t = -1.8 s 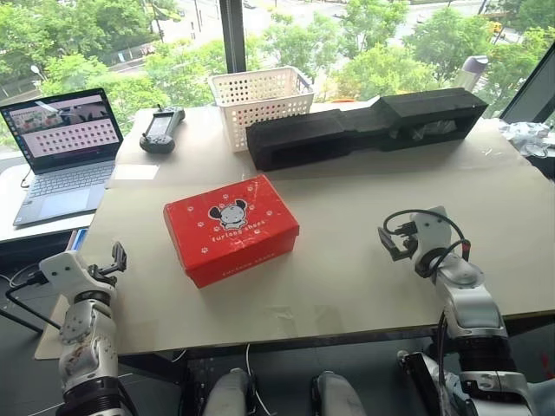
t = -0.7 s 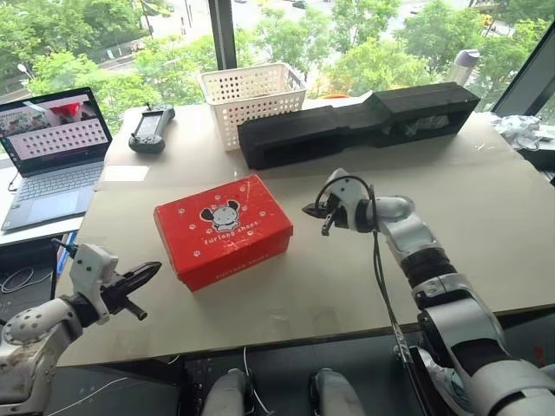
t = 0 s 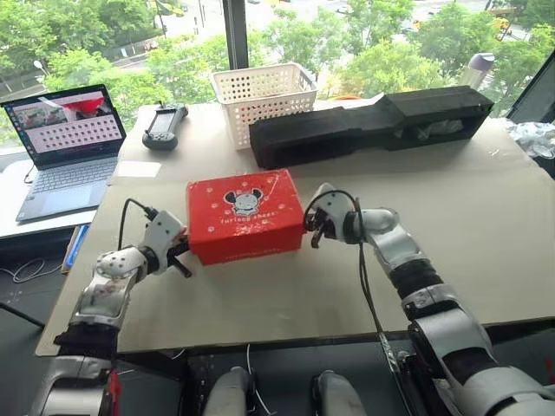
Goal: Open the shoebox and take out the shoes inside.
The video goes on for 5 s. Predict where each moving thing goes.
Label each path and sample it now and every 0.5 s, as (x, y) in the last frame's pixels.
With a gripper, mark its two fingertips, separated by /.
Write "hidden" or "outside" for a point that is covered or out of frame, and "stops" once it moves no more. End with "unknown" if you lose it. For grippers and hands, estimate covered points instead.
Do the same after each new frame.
red shoebox: (245, 217) (305, 214) (312, 218) (313, 219) (313, 219) (313, 219) (312, 217) (310, 211) (304, 184) (304, 188) (304, 192)
left gripper: (197, 236)/(198, 239) (254, 228)/(254, 231) (260, 232)/(260, 236) (227, 238)/(227, 241) (221, 259)/(221, 262) (217, 270)/(217, 272) (220, 270)/(220, 273) (224, 270)/(224, 272) (228, 268)/(228, 270) (232, 259)/(232, 262) (235, 250)/(235, 253)
right gripper: (299, 222)/(299, 225) (357, 228)/(357, 231) (365, 231)/(365, 234) (391, 234)/(392, 237) (370, 278)/(370, 281) (343, 261)/(343, 263) (337, 236)/(337, 239) (332, 185)/(332, 188) (330, 146)/(330, 148) (322, 179)/(322, 190) (314, 213)/(313, 233)

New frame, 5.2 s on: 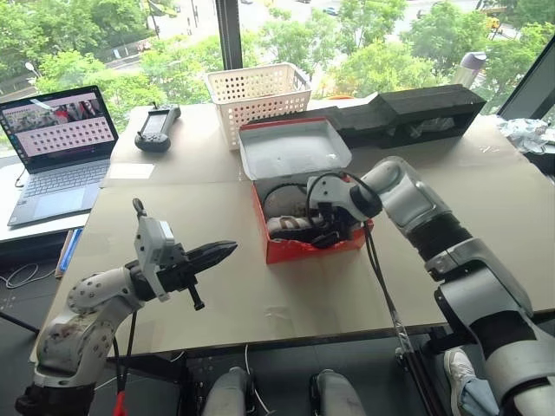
red shoebox: (304, 193) (304, 193) (306, 191) (305, 191) (296, 191) (293, 193) (296, 192) (296, 191) (297, 190) (292, 191) (291, 192)
white sneaker with dark laces: (306, 229) (306, 223) (326, 183) (405, 102) (441, 207) (425, 212) stops
left gripper: (237, 243)/(237, 245) (237, 240)/(237, 243) (242, 243)/(242, 245) (248, 245)/(248, 248) (250, 244)/(250, 247) (249, 244)/(249, 247) (248, 242)/(248, 244) (245, 240)/(245, 243) (243, 242)/(243, 245) stops
right gripper: (312, 223)/(311, 244) (314, 223)/(314, 231) (334, 187)/(335, 194) (407, 112)/(409, 119) (426, 203)/(430, 209) (412, 199)/(405, 217) (380, 173)/(369, 201) (330, 165)/(322, 192) (314, 193)/(315, 212) (308, 198)/(310, 208) (306, 197)/(307, 204)

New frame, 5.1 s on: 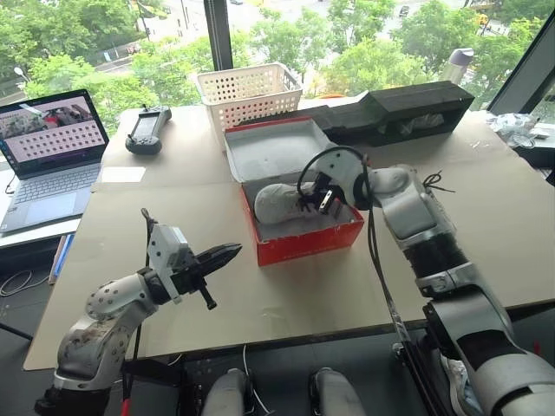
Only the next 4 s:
white sneaker with dark laces: (296, 202) (364, 141) (421, 121) (444, 166) (459, 189) (467, 199) (468, 204) (471, 205) (473, 207)
left gripper: (241, 244)/(241, 247) (244, 245)/(244, 247) (247, 246)/(247, 249) (250, 249)/(250, 251) (251, 250)/(251, 252) (251, 249)/(251, 252) (235, 244)/(236, 247) (195, 232)/(196, 235) (155, 220)/(157, 223)
right gripper: (305, 196)/(307, 203) (377, 147)/(378, 154) (436, 135)/(437, 142) (455, 175)/(456, 182) (462, 198)/(464, 206) (476, 187)/(478, 197) (479, 179)/(482, 192) (440, 203)/(443, 212) (401, 226)/(404, 232)

